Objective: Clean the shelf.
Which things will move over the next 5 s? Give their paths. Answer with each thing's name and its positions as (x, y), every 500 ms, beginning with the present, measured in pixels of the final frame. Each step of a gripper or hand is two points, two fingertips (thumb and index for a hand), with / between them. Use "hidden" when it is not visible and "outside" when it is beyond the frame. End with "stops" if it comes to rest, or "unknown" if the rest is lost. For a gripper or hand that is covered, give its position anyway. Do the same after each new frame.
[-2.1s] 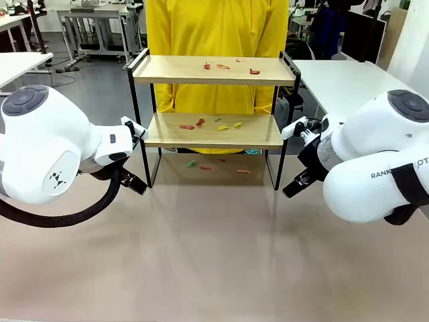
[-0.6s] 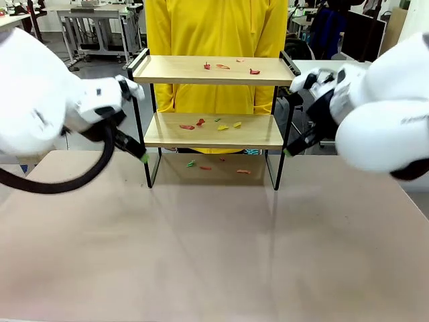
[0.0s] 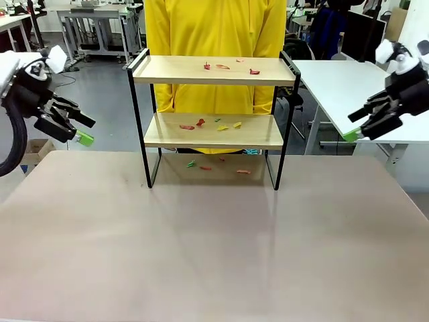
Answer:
turquoise microfiber duster: (251, 152) (251, 152) (251, 152) (251, 152) (251, 152) (251, 152) (251, 152) (251, 152) (252, 152) (269, 133) (288, 114)
hand on the right: outside outside outside outside outside outside outside outside outside (273, 117)/(281, 123) (281, 109)/(290, 115)
robot's left gripper: (91, 143)/(94, 124) (93, 147)/(95, 128) (91, 132)/(95, 119) (87, 111)/(96, 99) (86, 125)/(96, 108) (88, 125)/(98, 109) (93, 122)/(101, 108) (85, 114)/(94, 98) stops
robot's right gripper: (349, 121)/(344, 138) (345, 121)/(339, 138) (350, 115)/(344, 130) (365, 95)/(370, 108) (367, 106)/(375, 122) (364, 107)/(372, 123) (352, 106)/(358, 121) (355, 99)/(361, 113) stops

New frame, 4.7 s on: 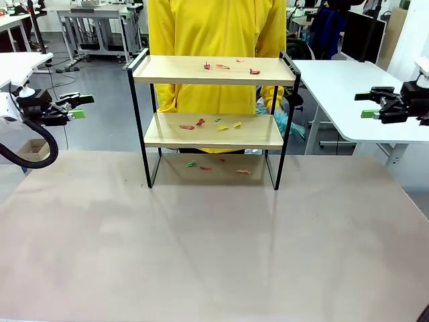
turquoise microfiber duster: (280, 121) (294, 109) (308, 97) (322, 85) (320, 83) (318, 80) (316, 78) (313, 78) stops
hand on the right: (273, 117)/(281, 123) (287, 104)/(296, 110) (301, 91)/(311, 96) (314, 78)/(326, 82) (312, 76)/(323, 80) (310, 73)/(321, 78) (307, 72)/(318, 76) (304, 71)/(314, 76) stops
robot's right gripper: (354, 99)/(361, 113) (354, 99)/(361, 113) (354, 99)/(361, 113) (354, 99)/(361, 113) (355, 98)/(362, 113) (389, 65)/(392, 76) (395, 42)/(386, 49) (388, 49)/(376, 55) (374, 46)/(357, 48) (346, 59)/(317, 56) (340, 83)/(310, 82)

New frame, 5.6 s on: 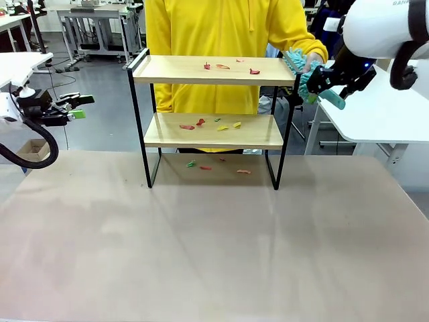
turquoise microfiber duster: (313, 78) (314, 78) (317, 78) (318, 79) (321, 83) (339, 96) (365, 133) (365, 175) (332, 196) stops
hand on the right: (304, 71)/(315, 75) (305, 71)/(317, 75) (310, 68)/(322, 73) (312, 77)/(323, 81) (302, 120)/(309, 123) outside outside outside outside outside outside
robot's right gripper: (328, 104)/(318, 104) (336, 100)/(323, 100) (336, 100)/(332, 100) (336, 101)/(331, 101) (336, 101)/(331, 101) (351, 106)/(347, 106) outside outside (394, 167)/(397, 171) (400, 164)/(403, 168) (400, 164)/(403, 168)

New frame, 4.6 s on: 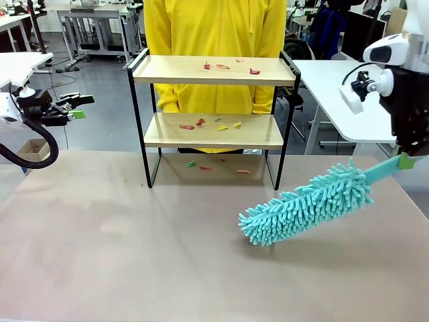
turquoise microfiber duster: (330, 197) (330, 197) (330, 197) (330, 197) (330, 197) (330, 197) (330, 197) (316, 191) (249, 164) (181, 136) (162, 111)
hand on the left: outside outside (223, 45)/(218, 43) (223, 49)/(218, 49) (225, 47)/(219, 47) (226, 48)/(220, 48) (226, 49)/(221, 50) stops
robot's right gripper: (400, 164)/(403, 168) (400, 164)/(403, 168) (400, 164)/(403, 168) (400, 164)/(403, 168) (400, 164)/(403, 168) (400, 164)/(403, 168) (400, 164)/(403, 168) (399, 164)/(401, 168) (342, 152)/(344, 156) (238, 149)/(234, 152) (213, 140)/(207, 142)

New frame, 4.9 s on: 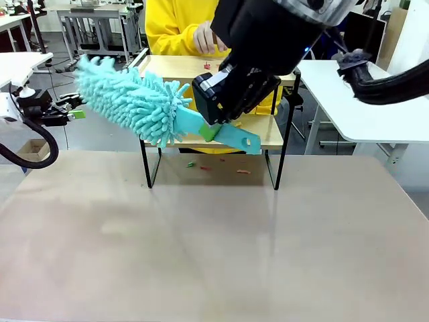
turquoise microfiber duster: (164, 111) (154, 111) (135, 36) (150, 50) (157, 58) (154, 56) (183, 50) (258, 48) (293, 41) (305, 50) (285, 20)
crumpled red scrap: (207, 66) (207, 66) (207, 66) hidden hidden (207, 66) (207, 66) hidden (286, 69) stops
thin orange-red scrap: hidden hidden (223, 66) (223, 66) (223, 66) (223, 66) (223, 66) hidden (292, 72) (280, 168) (280, 168)
folded red scrap: hidden hidden (255, 72) (255, 72) (255, 72) (255, 72) (255, 72) hidden (288, 72) stops
hand on the left: (226, 49)/(221, 51) (222, 55)/(214, 59) (223, 47)/(217, 49) outside outside outside outside outside outside outside outside
robot's right gripper: (212, 136)/(206, 137) (204, 130)/(197, 132) (162, 61)/(154, 60) (165, 65)/(157, 65) (158, 74)/(152, 74) (156, 74)/(150, 73) (185, 63)/(179, 62) (268, 57)/(262, 56) (321, 61)/(315, 60) (321, 62)/(315, 61) (303, 34)/(296, 33)

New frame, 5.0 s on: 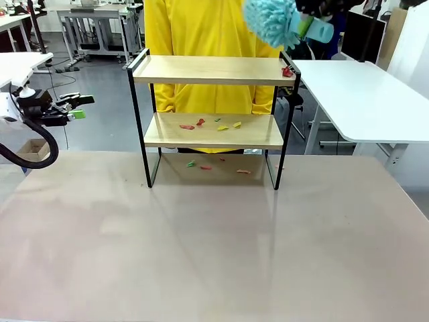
turquoise microfiber duster: (285, 20) (245, 69) (301, 148) (322, 194) (322, 196) (322, 199) stops
robot's right gripper: (303, 34)/(296, 33) (299, 83)/(295, 83) (380, 159)/(379, 160) (391, 208)/(390, 210) stops

